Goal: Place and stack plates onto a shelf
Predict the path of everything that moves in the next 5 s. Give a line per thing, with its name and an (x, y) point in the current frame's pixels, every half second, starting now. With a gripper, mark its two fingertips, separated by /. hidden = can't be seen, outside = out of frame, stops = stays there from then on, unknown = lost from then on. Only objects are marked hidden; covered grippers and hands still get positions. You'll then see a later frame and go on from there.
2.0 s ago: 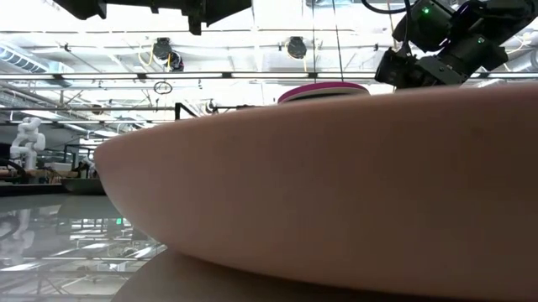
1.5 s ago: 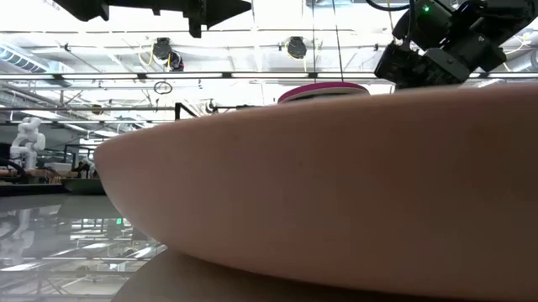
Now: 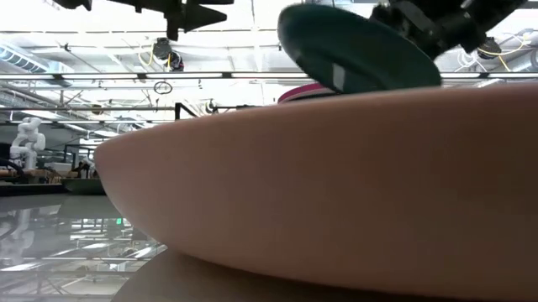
dark teal plate: (360, 56) (330, 8) (287, 2) (268, 7) (256, 12) (247, 24) (238, 36) (229, 55) (226, 91) (231, 101) (234, 105)
robot's left gripper: (228, 17)/(234, 2) (226, 15)/(232, 0) outside outside (198, 2)/outside (206, 0)/outside (206, 1)/outside (196, 16)/(204, 5) (190, 20)/(199, 9) (192, 17)/(199, 4) (192, 16)/(199, 4)
robot's right gripper: (344, 85)/(344, 85) (318, 21)/(318, 21) (288, 31)/(288, 31) (270, 39)/(270, 39) (276, 30)/(276, 30) (266, 42)/(266, 42) (264, 50)/(264, 50) (256, 69)/(256, 69) (254, 99)/(254, 99) (257, 109)/(257, 109) (262, 115)/(263, 116)

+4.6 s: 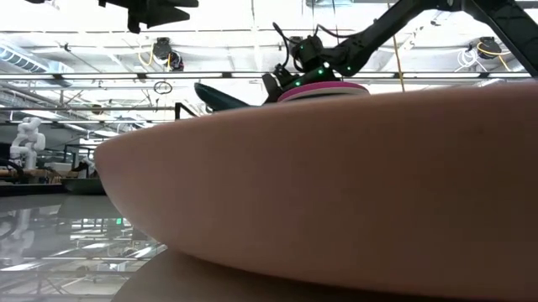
dark teal plate: (233, 102) (234, 106) (236, 110) stops
dark olive green plate: (95, 186) (95, 186) (95, 186) (95, 186) (95, 186) (95, 186) (94, 186) (94, 186) (91, 183) (113, 109) (183, 96)
robot's left gripper: (192, 16)/(199, 4) (192, 16)/(199, 4) (192, 17)/(199, 5) (193, 27)/(201, 16) (204, 51)/(212, 44) (157, 104)/(162, 104) (118, 153)/(119, 161) (115, 185)/(122, 192) (114, 185)/(115, 185) (135, 104)/(136, 104) (217, 56)/(217, 56)
robot's right gripper: (259, 111)/(259, 111) (262, 116)/(263, 117) (267, 87)/(269, 88) (301, 53)/(303, 58) (367, 45)/(363, 55) (385, 40)/(379, 51) (390, 50)/(382, 61) (390, 50)/(382, 61) (390, 50)/(382, 62) (390, 52)/(382, 63) (388, 37)/(380, 49)

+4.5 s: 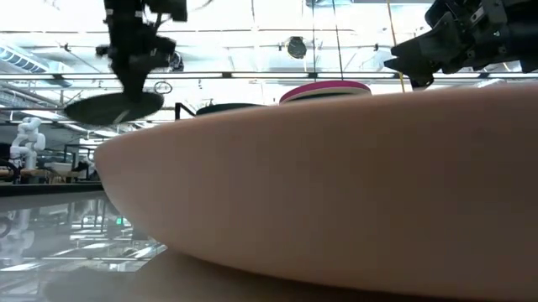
dark olive green plate: (113, 109) (183, 96) (239, 88) (241, 97) (237, 109) stops
robot's left gripper: (135, 104)/(136, 104) (217, 56)/(217, 56) (241, 86)/(241, 86) (242, 86)/(243, 87) (236, 43)/(241, 42) outside (235, 18)/(240, 8) (226, 36)/(231, 19) (222, 45)/(228, 30) (223, 49)/(229, 33) (224, 44)/(229, 27)
robot's right gripper: (390, 52)/(382, 63) (388, 37)/(380, 49) (388, 37)/(380, 49) (388, 43)/(381, 54) (389, 45)/(381, 57) (391, 31)/(383, 43) (393, 36)/(385, 48) (395, 56)/(387, 67) (394, 60)/(387, 70) (394, 41)/(386, 52) (396, 51)/(385, 63)

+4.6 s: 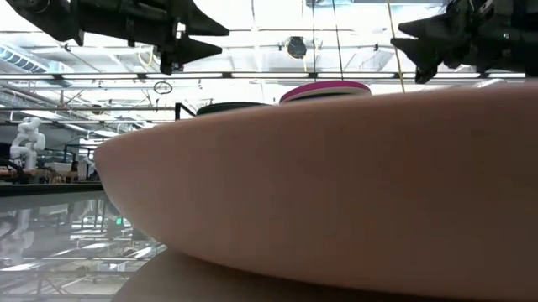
pale pink plate: (387, 189) (387, 189) (387, 189) (387, 189) (387, 189) (387, 189) (387, 189) (387, 189) (391, 189) (383, 174) (364, 149)
robot's right gripper: (396, 30)/(388, 42) (395, 53)/(383, 65) (374, 60)/(360, 71) (348, 82)/(333, 92) (326, 107)/(309, 116) (329, 119)/(309, 128) (350, 121)/(318, 139) (364, 124)/(328, 145) (333, 185)/(308, 193) (330, 192)/(316, 195) (316, 162)/(315, 162)

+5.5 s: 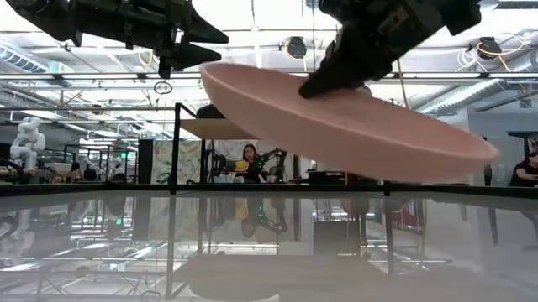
pale pink plate: (346, 124) (331, 134) (277, 75) (269, 61) (260, 47) (250, 61) (242, 98) (239, 102) stops
robot's left gripper: (222, 56)/(229, 40) (219, 47)/(225, 31) (211, 40)/(218, 27) (200, 37)/(207, 24) (199, 31)/(206, 19) (191, 35)/(198, 25) (190, 40)/(197, 30) (192, 52)/(198, 40) (169, 109)/(162, 94) (49, 170)/outside outside
robot's right gripper: (302, 92)/(302, 92) (298, 92)/(298, 92) (287, 60)/(287, 60) (287, 33)/(287, 33) (290, 25)/(290, 25) (270, 62)/(270, 62) (265, 96)/(266, 97) (269, 50)/(270, 57) (322, 20)/(320, 26) (373, 19)/(366, 29) (382, 37)/(375, 48)

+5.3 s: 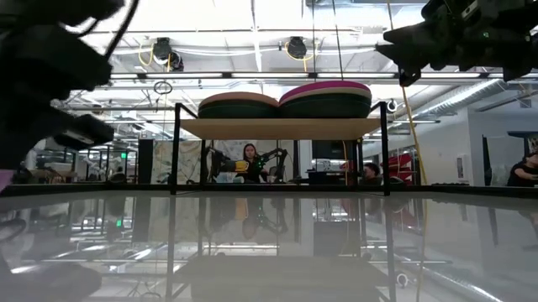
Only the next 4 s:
purple plate: (2, 180) (190, 70) (243, 50) (240, 89) (239, 98) stops
robot's left gripper: outside (198, 62)/(197, 62) (225, 50)/(225, 50) (218, 94)/(218, 93) (217, 97)/(221, 93) (217, 77)/(224, 70) (213, 45)/(217, 38) (190, 47)/(191, 40) (175, 75)/(175, 68)
robot's right gripper: (382, 36)/(375, 47) (374, 50)/(370, 57) (375, 57)/(371, 64) (376, 59)/(371, 67) (376, 55)/(371, 63) (377, 55)/(373, 63) (394, 55)/(389, 63) (400, 60)/(397, 67) (406, 69)/(403, 76)

